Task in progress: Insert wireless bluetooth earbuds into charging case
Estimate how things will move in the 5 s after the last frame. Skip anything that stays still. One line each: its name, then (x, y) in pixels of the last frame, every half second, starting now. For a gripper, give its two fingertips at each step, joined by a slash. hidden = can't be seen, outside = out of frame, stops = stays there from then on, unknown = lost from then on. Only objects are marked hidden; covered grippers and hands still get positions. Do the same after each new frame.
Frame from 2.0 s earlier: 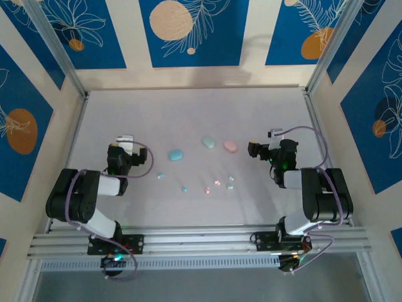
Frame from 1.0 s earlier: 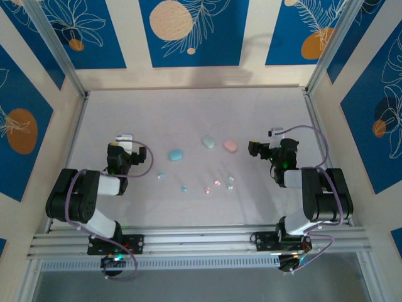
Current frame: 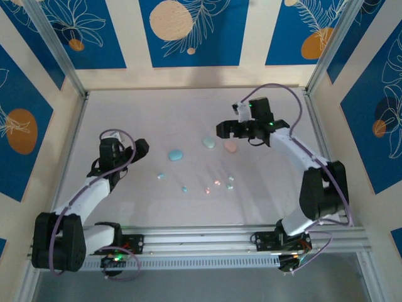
pink charging case: (231, 146) (231, 146) (231, 146) (229, 148) (229, 148) (230, 148) (223, 143) (210, 143) (204, 145) stops
robot's left gripper: (128, 151)/(144, 142) (152, 158)/(168, 154) (159, 156)/(176, 153) (157, 156)/(175, 154) (160, 154)/(177, 153) (160, 154)/(177, 152) (160, 151)/(177, 149) (178, 143)/(190, 141) (195, 144)/(205, 143) (201, 144)/(206, 144) (202, 144)/(205, 143)
robot's right gripper: (223, 127)/(240, 126) (228, 143)/(244, 141) (227, 143)/(241, 141) (225, 148)/(237, 145) (228, 148)/(238, 144) (230, 147)/(237, 144) (226, 137)/(234, 134) (209, 146)/(214, 139) (204, 145)/(209, 137) stops

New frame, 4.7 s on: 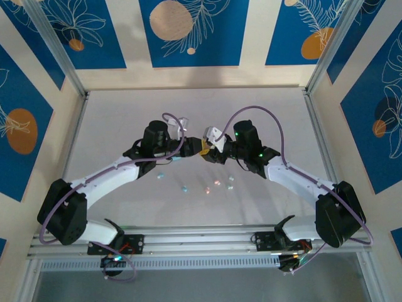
robot's left gripper: (201, 144)/(206, 144) (201, 142)/(204, 142) (200, 139)/(202, 138) (201, 140)/(203, 138) (201, 139)/(203, 137) (201, 138)/(203, 137) (198, 143)/(205, 139) (187, 139)/(197, 154) (196, 140)/(201, 154) (198, 142)/(202, 154) (198, 144)/(202, 153)
robot's right gripper: (204, 146)/(208, 138) (203, 145)/(211, 132) (215, 144)/(224, 132) (210, 144)/(217, 131) (208, 141)/(212, 131) (207, 141)/(211, 131) (206, 140)/(209, 133) (204, 143)/(205, 135) (204, 145)/(205, 138) stops

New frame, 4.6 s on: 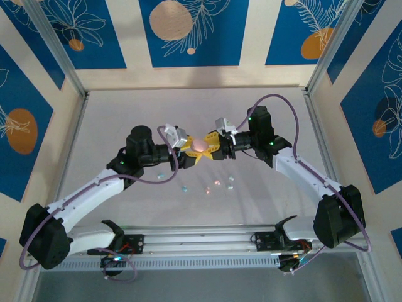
pink charging case: (200, 145) (200, 146) (200, 146) (200, 147) (200, 147) (201, 147) (201, 147) (197, 138) (190, 134) (187, 134) (183, 134)
robot's left gripper: (198, 143)/(202, 153) (198, 144)/(202, 153) (199, 145)/(202, 154) (199, 145)/(202, 155) (199, 146)/(202, 155) (200, 146)/(203, 153) (200, 149)/(202, 155) (196, 142)/(199, 147) (189, 137)/(193, 142) (184, 136)/(188, 141) (180, 137)/(184, 142)
robot's right gripper: (203, 146)/(204, 138) (204, 147)/(204, 139) (204, 147)/(204, 139) (204, 148)/(204, 140) (204, 149)/(205, 141) (205, 147)/(207, 136) (207, 132)/(211, 122) (207, 122)/(214, 116) (234, 119)/(242, 121) (217, 163)/(224, 164) (215, 173)/(223, 173)

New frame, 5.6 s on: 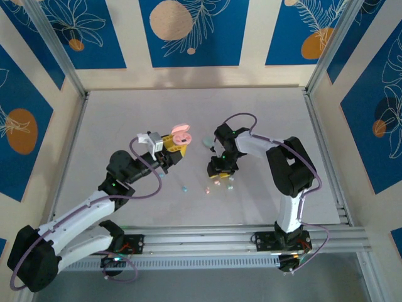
robot's right gripper: (216, 175)/(225, 173) (214, 177)/(222, 176) (214, 179)/(222, 178) (217, 183)/(224, 183) (216, 185)/(223, 185) (216, 183)/(223, 182) (217, 183)/(223, 183) (219, 182)/(224, 181) (221, 179)/(227, 179) (221, 183)/(227, 184) (220, 183)/(226, 184)

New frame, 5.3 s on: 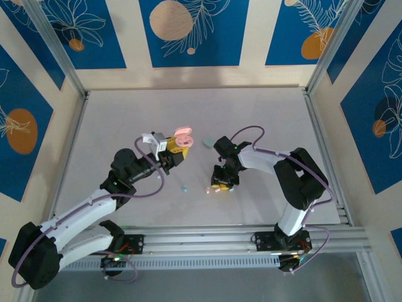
pink earbud: (217, 190) (213, 190) (209, 189) (209, 188) (213, 186) (218, 185) stops
robot's right gripper: (219, 183)/(225, 184) (216, 183)/(221, 185) (211, 183)/(217, 184) (210, 182)/(215, 183) (216, 179)/(220, 180) (223, 175)/(228, 174) (222, 177)/(228, 176) (222, 176)/(228, 175) (222, 176)/(228, 176) stops

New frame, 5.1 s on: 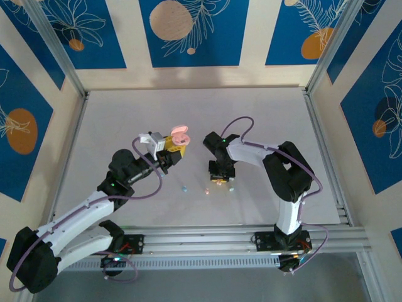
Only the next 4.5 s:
pink charging case: (180, 136) (179, 135) (180, 136) (182, 138) (184, 140) (189, 142) (193, 142) stops
pink earbud: (219, 183) (220, 183) (218, 178) (214, 164) (209, 151) (205, 145) (196, 141) stops
robot's left gripper: (179, 139)/(183, 144) (178, 138)/(182, 143) (177, 138)/(182, 143) (176, 138)/(181, 143) (181, 142)/(186, 147) (189, 145)/(192, 151) (192, 145)/(195, 151) stops
robot's right gripper: (220, 176)/(225, 176) (221, 176)/(226, 176) (222, 176)/(224, 175) (211, 151)/(212, 153) (207, 139)/(208, 141) (206, 131)/(207, 132) (200, 134)/(201, 135) stops

